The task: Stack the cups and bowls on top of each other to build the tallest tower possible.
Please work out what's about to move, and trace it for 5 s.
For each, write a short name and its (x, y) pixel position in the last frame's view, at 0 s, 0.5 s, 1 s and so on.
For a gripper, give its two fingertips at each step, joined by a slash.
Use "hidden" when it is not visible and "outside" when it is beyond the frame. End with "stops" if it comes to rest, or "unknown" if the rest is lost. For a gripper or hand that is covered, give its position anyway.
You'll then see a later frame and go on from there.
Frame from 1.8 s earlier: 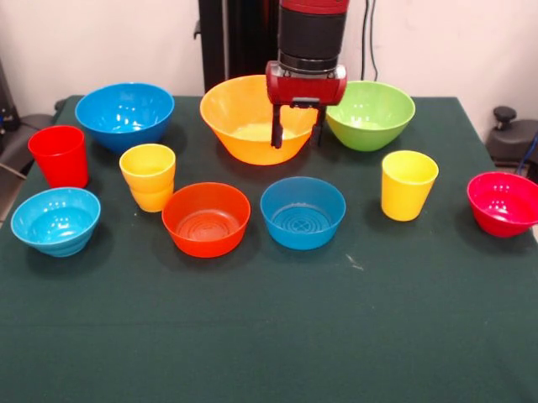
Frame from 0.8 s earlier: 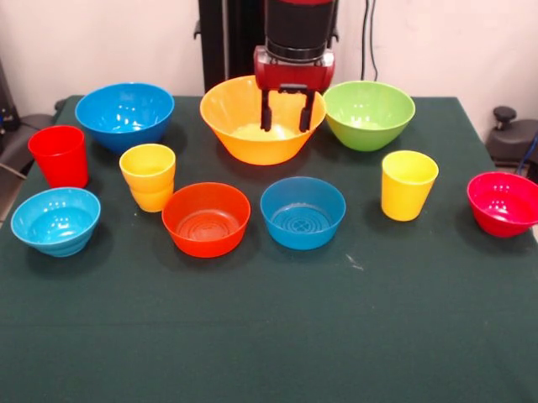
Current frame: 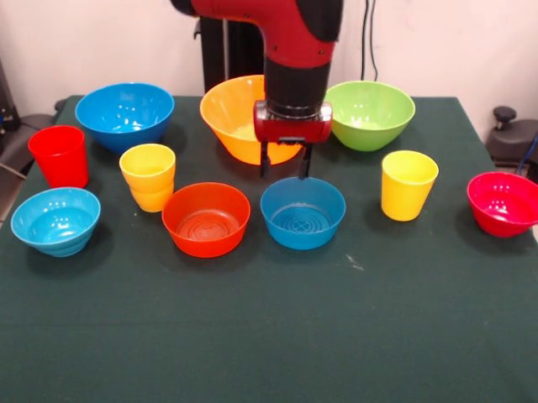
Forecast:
translucent red-orange bowl: (206, 219) (206, 219) (205, 220) (186, 229) (179, 233) (178, 233) (178, 233) (178, 233) (178, 233) (178, 233) (193, 219)
translucent blue bowl: (303, 212) (303, 212) (303, 212) (295, 209) (292, 207) (291, 207) (291, 207) (291, 207) (291, 207) (291, 207) (295, 205)
gripper: (299, 179)/(272, 179) (286, 187)/(258, 186) (283, 196)/(254, 194) (264, 209)/(235, 207) (257, 207)/(229, 205) (258, 195)/(228, 193) (271, 184)/(239, 183) (264, 184)/(231, 182) (243, 198)/(212, 196) (245, 216)/(216, 214) (251, 231)/(223, 230)

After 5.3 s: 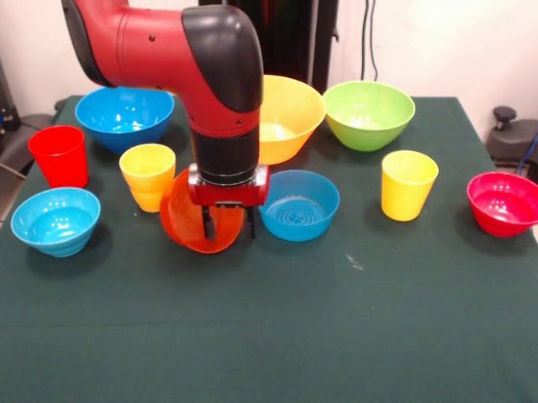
translucent red-orange bowl: (202, 210) (189, 222) (177, 224) (164, 227) (164, 228) (164, 228) (164, 227) (165, 226) (177, 228) (180, 228) (185, 225)
gripper: (247, 239)/(219, 238) (234, 251)/(204, 251) (225, 259)/(195, 258) (227, 246)/(197, 245) (213, 230)/(181, 228) (210, 226)/(177, 224) (211, 223)/(179, 222) (204, 221)/(174, 220) (206, 224)/(177, 223) (206, 230)/(177, 230) (209, 221)/(180, 221)

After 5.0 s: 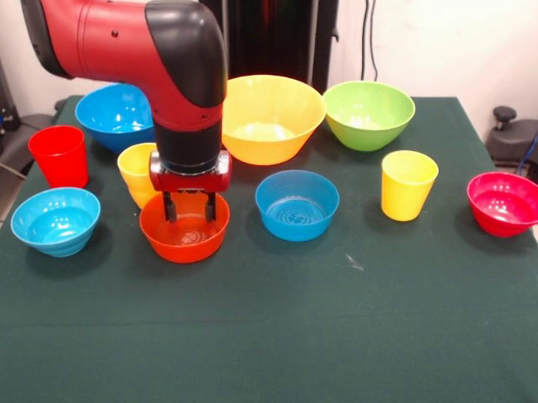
translucent red-orange bowl: (185, 225) (187, 223) (187, 222) (187, 222) (187, 222) (190, 220) (197, 215) (205, 209) (205, 209) (196, 217) (165, 230)
translucent blue bowl: (298, 205) (298, 205) (298, 205) (298, 205) (298, 205) (295, 201) (288, 191) (281, 191) (281, 191) (278, 191) (321, 192)
gripper: (209, 221)/(180, 221) (212, 195)/(183, 194) (211, 179)/(181, 178) (222, 180)/(192, 179) (240, 186)/(210, 186) (249, 198)/(219, 199) (252, 216)/(225, 217) (249, 221)/(221, 222) (249, 221)/(221, 222) (243, 223)/(222, 224) (208, 248)/(208, 248)

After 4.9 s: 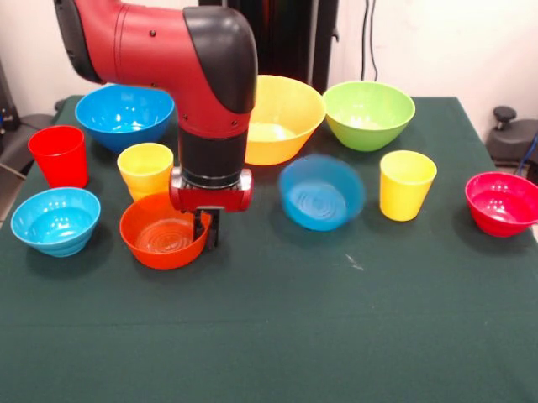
translucent red-orange bowl: (166, 230) (163, 231) (166, 230) (183, 222) (232, 201) (267, 184) (297, 167) (316, 152) (324, 146) (322, 155) (316, 164)
gripper: (208, 248)/(208, 248) (206, 249)/(206, 249) (211, 244)/(211, 244) (242, 223)/(242, 223) (286, 206)/(286, 206) (317, 193)/(317, 193) (340, 177)/(340, 177) (357, 162)/(357, 162) (362, 163)/(362, 163) (355, 174)/(355, 174) (350, 180)/(350, 180)

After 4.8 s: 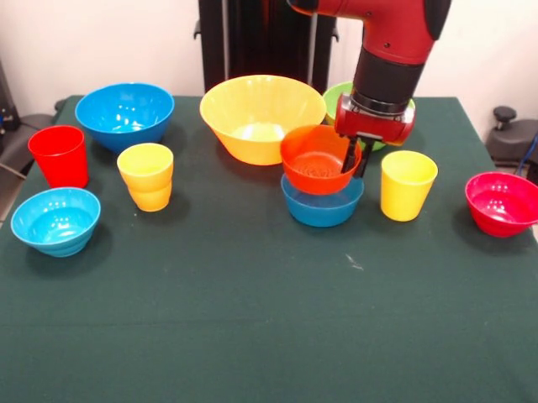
translucent red-orange bowl: (320, 160) (313, 169) (310, 172) (310, 173) (318, 174) (326, 175) (326, 175) (326, 175) (331, 176) (338, 177) (340, 178)
translucent blue bowl: (322, 192) (317, 189) (315, 189) (316, 191) (321, 194) (325, 197) (326, 197) (326, 197) (332, 197) (338, 197) (339, 196)
gripper: (354, 176)/(354, 176) (348, 182)/(348, 182) (343, 190)/(343, 190) (343, 192)/(343, 192) (353, 191)/(353, 191) (362, 192)/(362, 192) (363, 192)/(363, 192) (362, 192)/(362, 192) (362, 192)/(362, 192) (375, 196)/(348, 189) (375, 196)/(348, 189)

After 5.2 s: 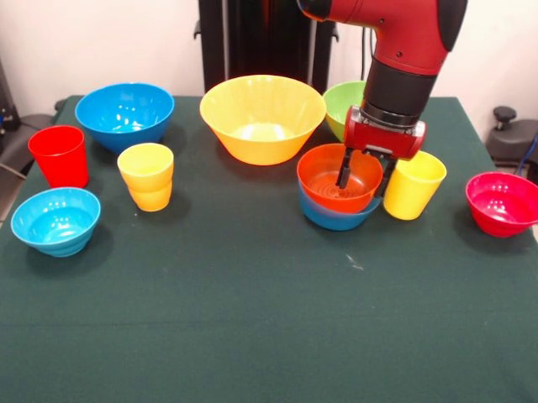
gripper: (376, 196)/(348, 189) (376, 196)/(348, 189) (376, 196)/(348, 189) (384, 186)/(354, 178) (390, 163)/(359, 155) (389, 158)/(357, 150) (407, 157)/(375, 150) (444, 158)/(411, 151) (464, 165)/(431, 159) (457, 171)/(426, 165) (449, 176)/(419, 170)

